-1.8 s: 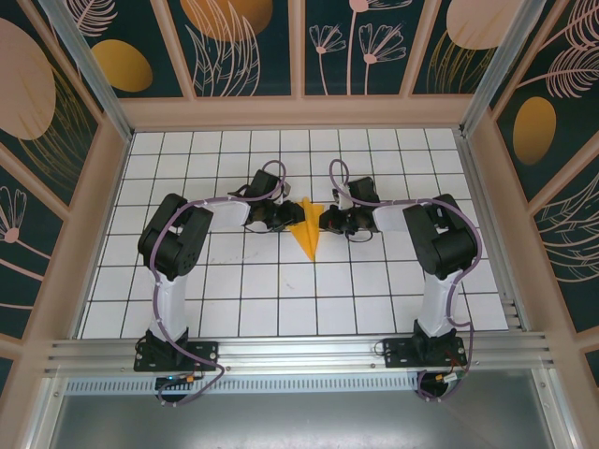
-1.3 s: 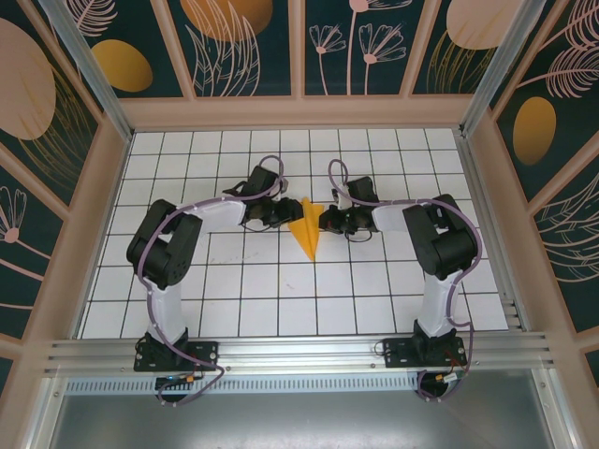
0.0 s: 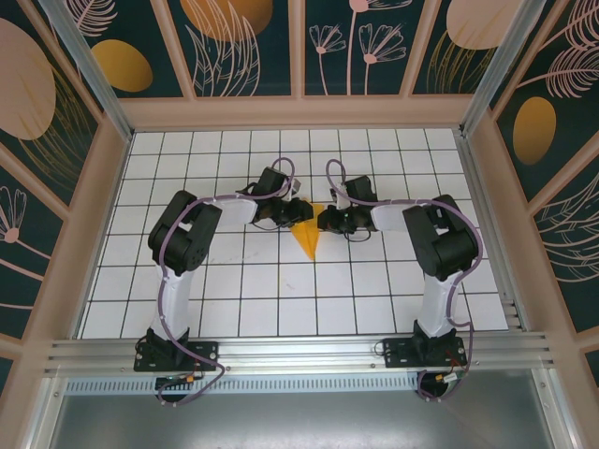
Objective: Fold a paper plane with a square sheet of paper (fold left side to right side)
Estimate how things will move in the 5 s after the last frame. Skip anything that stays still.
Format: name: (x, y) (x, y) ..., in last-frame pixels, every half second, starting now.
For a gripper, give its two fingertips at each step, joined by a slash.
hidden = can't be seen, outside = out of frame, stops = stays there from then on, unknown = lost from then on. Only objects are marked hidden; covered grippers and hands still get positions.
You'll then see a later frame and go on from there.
robot's right gripper: (318, 225)/(320, 225) (320, 210)/(327, 211) (305, 239)/(307, 239) (304, 243)/(306, 244) (305, 250)/(307, 250) (306, 252)/(308, 252) (308, 254)/(310, 254) (313, 263)/(314, 263) (311, 242)/(312, 243) (309, 251)/(310, 251) (310, 252)/(310, 252)

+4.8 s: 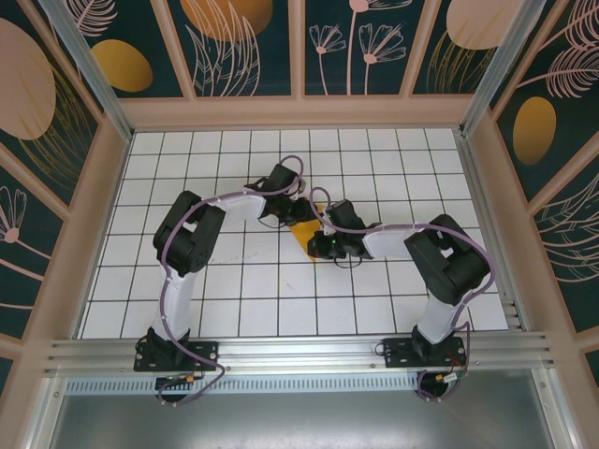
robot's left gripper: (306, 219)/(314, 217) (302, 209)/(311, 205) (285, 193)/(293, 189) (309, 223)/(316, 221) (316, 234)/(321, 232) (316, 237)/(321, 235) (315, 228)/(321, 225) (303, 203)/(311, 198) (287, 177)/(296, 172) (284, 218)/(292, 214) (298, 221)/(305, 217)
robot's right gripper: (310, 252)/(310, 252) (310, 252)/(310, 252) (312, 251)/(312, 251) (313, 252)/(314, 252) (313, 252)/(314, 252) (313, 252)/(314, 252) (314, 250)/(314, 250) (313, 249)/(314, 249) (311, 249)/(315, 249) (321, 215)/(335, 215) (316, 222)/(319, 222)

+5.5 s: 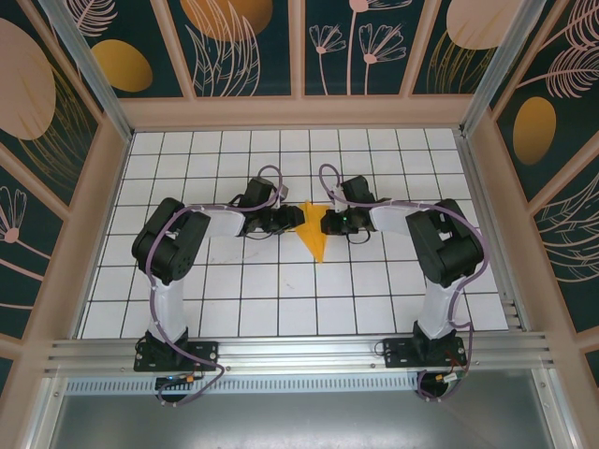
orange folded paper: (313, 227) (315, 227) (318, 227) (319, 227) (319, 227) (320, 228) stops
robot's left gripper: (297, 224)/(305, 221) (297, 224)/(305, 221) (297, 224)/(304, 221) (297, 224)/(305, 221) (309, 220)/(316, 216) stops
robot's right gripper: (322, 228)/(323, 228) (324, 226)/(324, 226) (329, 227)/(329, 227) (329, 227)/(329, 227) (329, 228)/(329, 228) (330, 227)/(330, 227) (333, 230)/(334, 230) stops

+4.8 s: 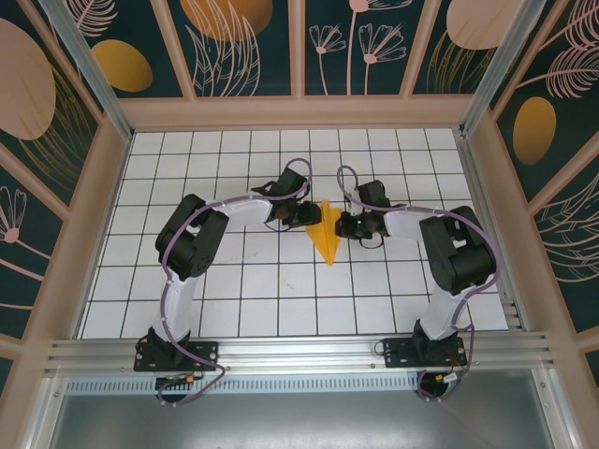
robot's left gripper: (307, 221)/(317, 219) (307, 220)/(318, 219) (320, 215)/(328, 214) (325, 216)/(333, 214) (324, 217)/(332, 215) (324, 216)/(331, 215) (323, 217)/(331, 215) (320, 217)/(329, 215) (319, 218)/(327, 216) (323, 225)/(331, 223) (325, 220)/(334, 218)
robot's right gripper: (337, 231)/(337, 231) (337, 231)/(337, 231) (337, 231)/(337, 231) (337, 231)/(337, 231) (337, 229)/(339, 229) (330, 226)/(334, 226) (323, 245)/(326, 246) stops

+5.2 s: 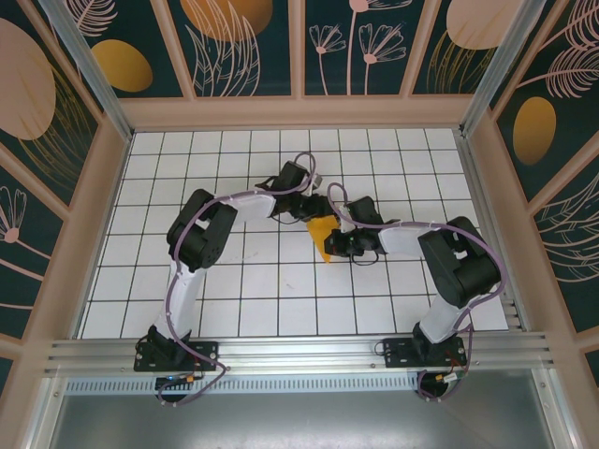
orange folded paper: (324, 227) (324, 227) (324, 227) (324, 226) (324, 225) (323, 224) (323, 225) (323, 225) (324, 225) (327, 224) (328, 205)
robot's left gripper: (323, 215)/(333, 212) (317, 198)/(326, 194) (322, 206)/(329, 204) (328, 205)/(336, 202) (327, 202)/(335, 199) (323, 195)/(332, 192) (299, 170)/(310, 167) (299, 203)/(309, 200) (319, 219)/(328, 216) (327, 217)/(332, 215) (331, 195)/(332, 195)
robot's right gripper: (325, 249)/(326, 249) (325, 249)/(326, 249) (325, 250)/(326, 250) (325, 249)/(326, 249) (325, 248)/(326, 248) (325, 246)/(326, 246) (321, 247)/(323, 247) (336, 216)/(346, 217) (345, 229)/(356, 231) (350, 233)/(360, 236) (353, 227)/(361, 231)

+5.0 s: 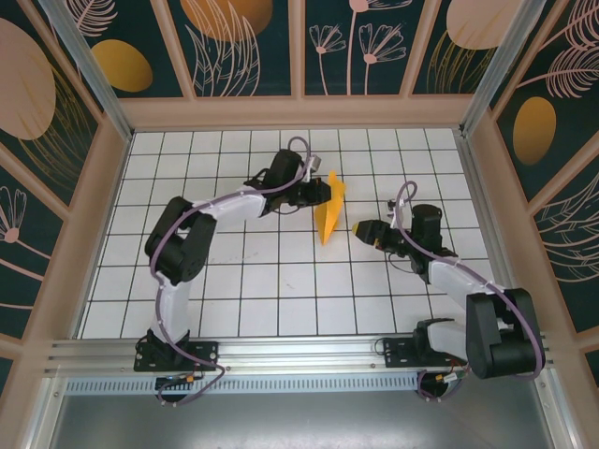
orange folded paper: (328, 205) (331, 177) (333, 180) (338, 174) (333, 191) (317, 224) (309, 228) (309, 229) (312, 232) (316, 237) (317, 242)
robot's left gripper: (331, 196)/(332, 196) (332, 167)/(333, 166) (333, 170)/(335, 170) (303, 163)/(315, 162) (215, 170)/(233, 166) (209, 175)/(227, 170) (229, 184)/(250, 177) (280, 221)/(296, 214) (300, 218)/(306, 216) (312, 221)/(312, 221) (317, 226)/(317, 226)
robot's right gripper: (353, 227)/(361, 231) (338, 218)/(344, 218) (326, 207)/(329, 208) (333, 204)/(334, 204) (338, 215)/(339, 215) (323, 247)/(327, 244) (316, 232)/(336, 228) (355, 229)/(373, 235) (357, 233)/(374, 240) (352, 225)/(362, 230) (332, 226)/(340, 229)

